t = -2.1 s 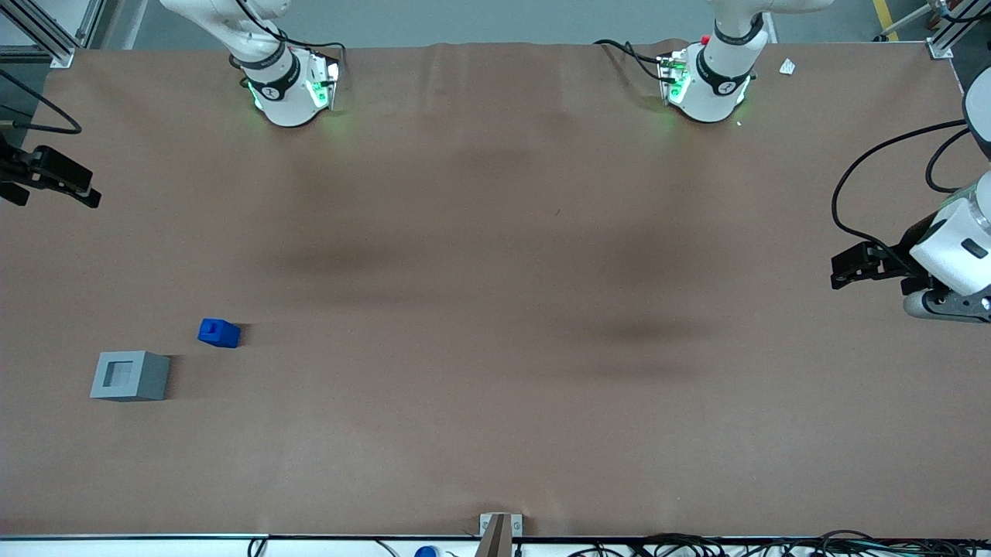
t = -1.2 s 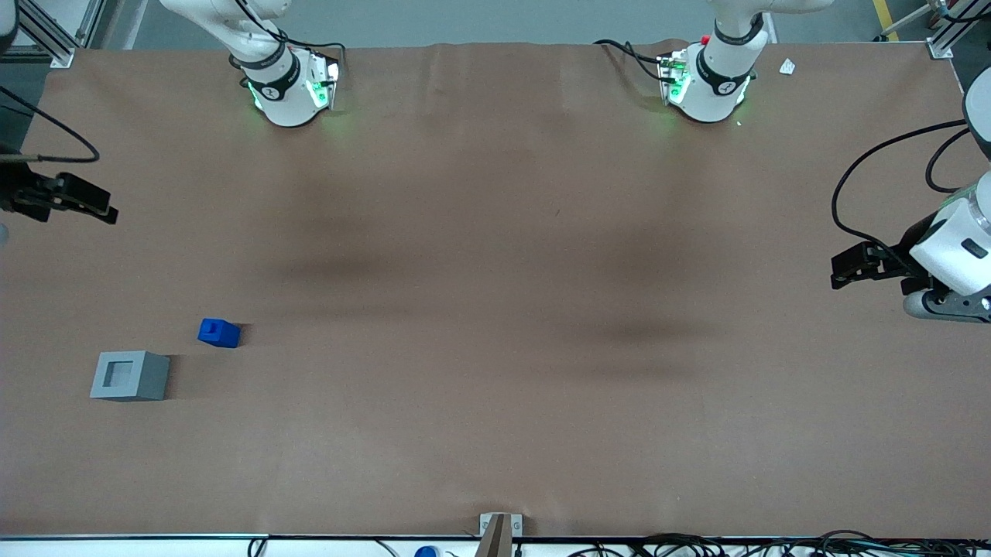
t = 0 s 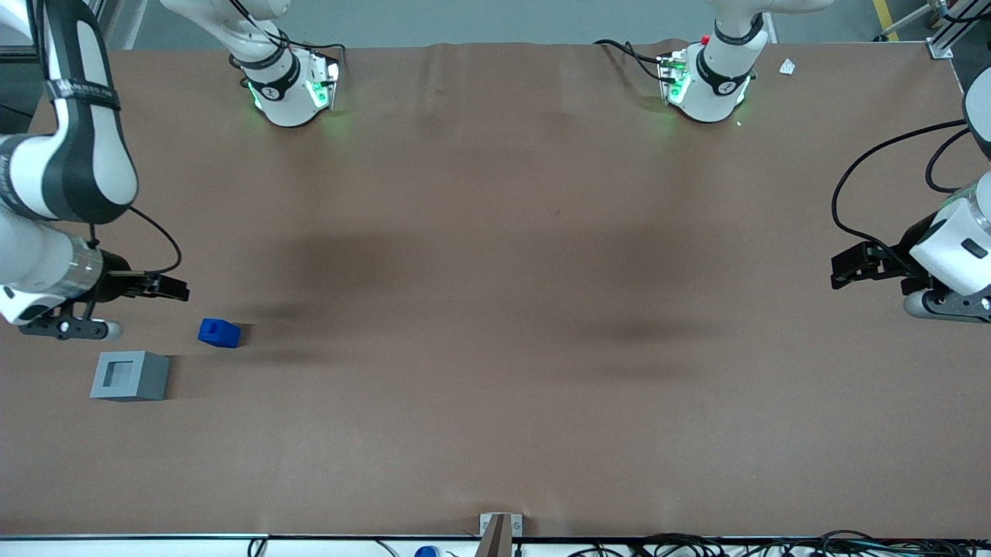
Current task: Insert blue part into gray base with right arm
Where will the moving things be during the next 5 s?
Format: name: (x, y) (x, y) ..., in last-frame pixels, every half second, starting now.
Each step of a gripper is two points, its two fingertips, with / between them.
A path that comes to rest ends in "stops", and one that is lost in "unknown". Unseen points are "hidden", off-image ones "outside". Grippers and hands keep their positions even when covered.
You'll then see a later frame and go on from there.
blue part: (218, 333) (218, 333) (218, 333) (220, 334) (220, 334) (220, 334) (218, 334) (183, 325) (140, 313) (107, 311) (101, 334)
gripper: (138, 292)/(185, 295) (164, 308)/(207, 312) (179, 324)/(220, 328) (191, 326)/(230, 330) (200, 328)/(227, 332) (197, 329)/(224, 332) (202, 330)/(222, 332) (195, 324)/(216, 325) (135, 312)/(159, 310) (80, 304)/(104, 302) (73, 331)/(98, 329)

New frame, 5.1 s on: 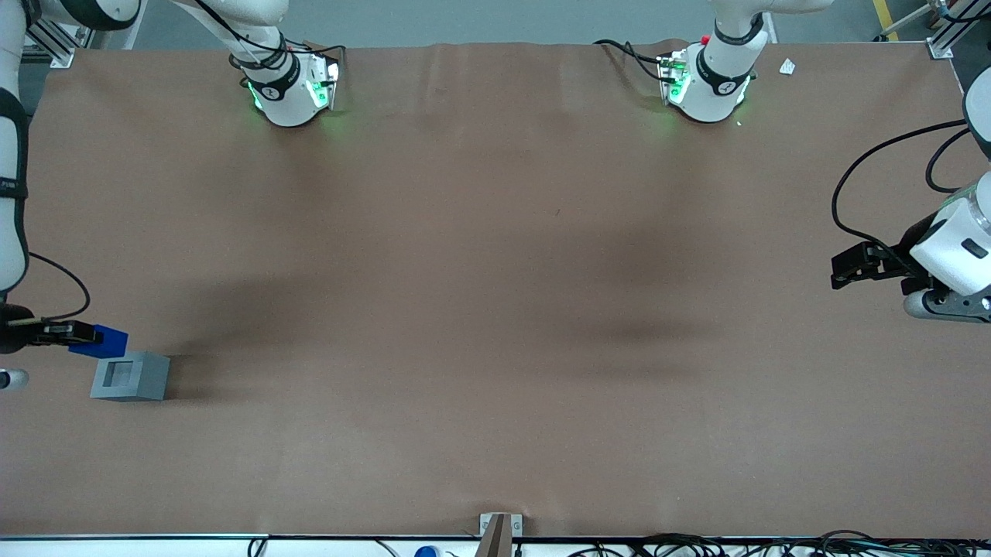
blue part: (99, 340) (99, 360) (100, 367) stops
gripper: (77, 341)/(102, 339) (77, 362)/(101, 361) (79, 366)/(103, 366) stops

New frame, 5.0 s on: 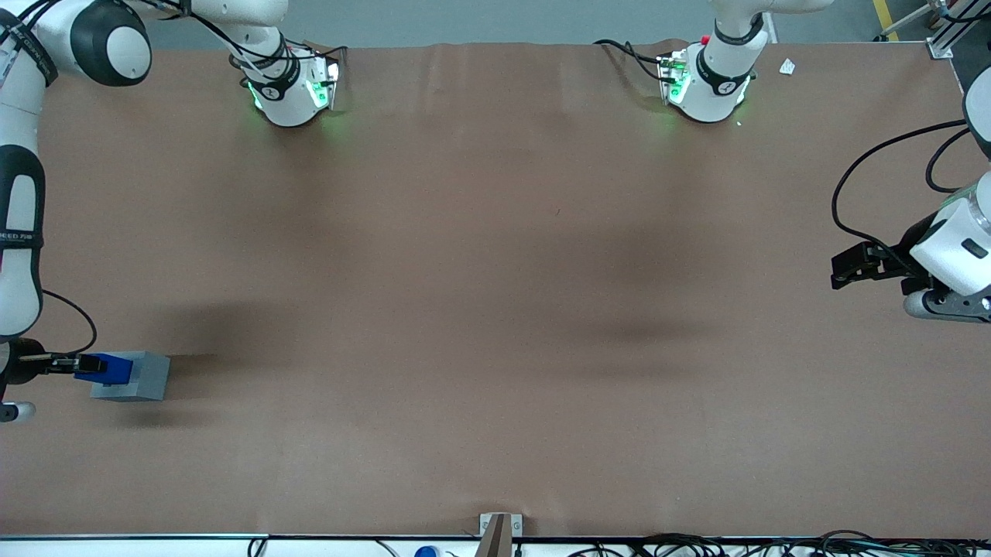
gripper: (83, 367)/(106, 367) (83, 367)/(106, 367) (83, 367)/(106, 367) (83, 368)/(106, 368) (85, 371)/(108, 370) (85, 371)/(108, 371) (85, 371)/(108, 371) (84, 372)/(107, 372) (81, 373)/(105, 373) (69, 378)/(93, 378) (65, 381)/(90, 380)

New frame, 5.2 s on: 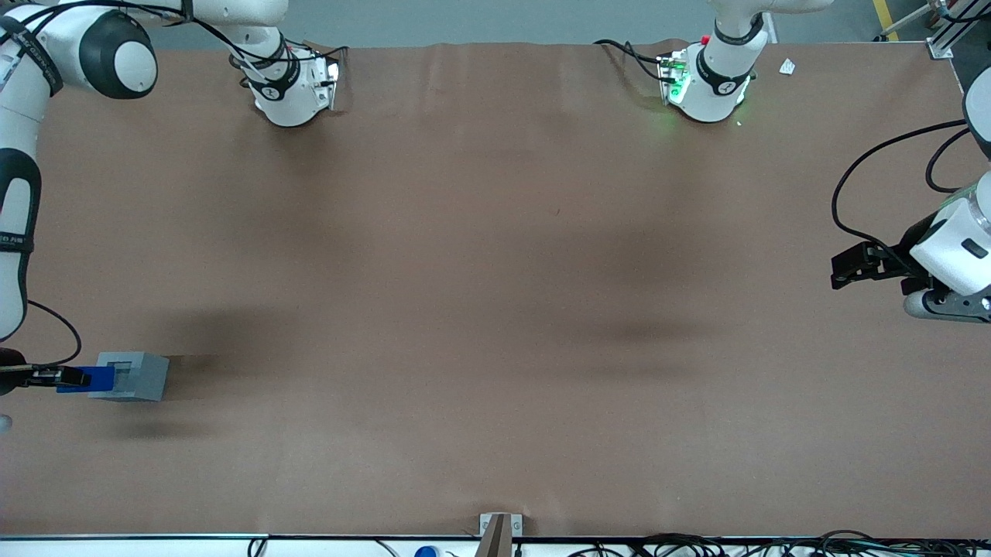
gripper: (65, 381)/(89, 380) (64, 381)/(88, 381) (71, 387)/(95, 386) (75, 384)/(99, 384) (75, 381)/(99, 381) (75, 382)/(99, 382) (76, 379)/(100, 379) (82, 371)/(105, 371) (81, 373)/(104, 373) (82, 375)/(105, 376) (76, 373)/(114, 374)

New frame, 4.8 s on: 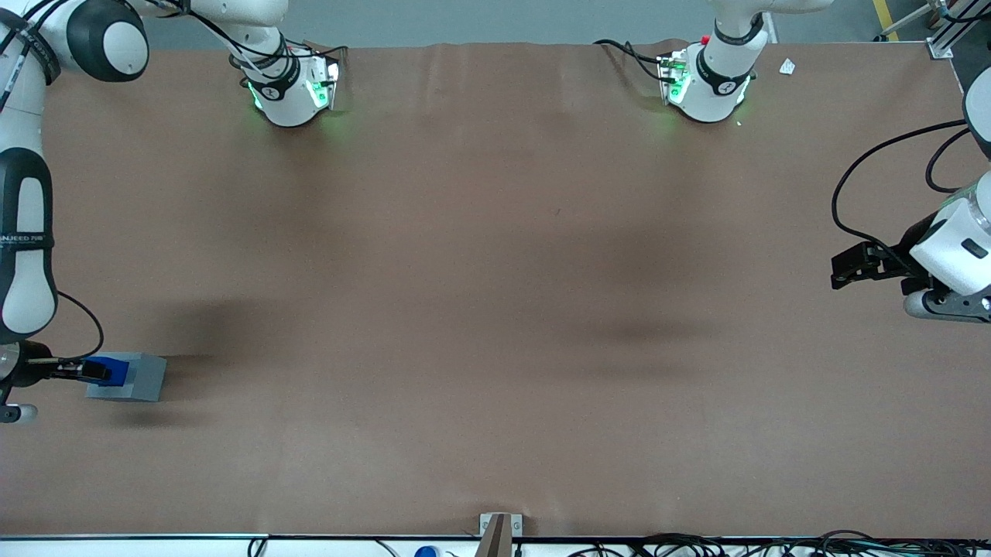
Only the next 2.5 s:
gripper: (81, 374)/(109, 375) (64, 372)/(108, 373) (20, 340)/(72, 339) (15, 270)/(75, 266) (49, 234)/(109, 233) (43, 234)/(105, 232)

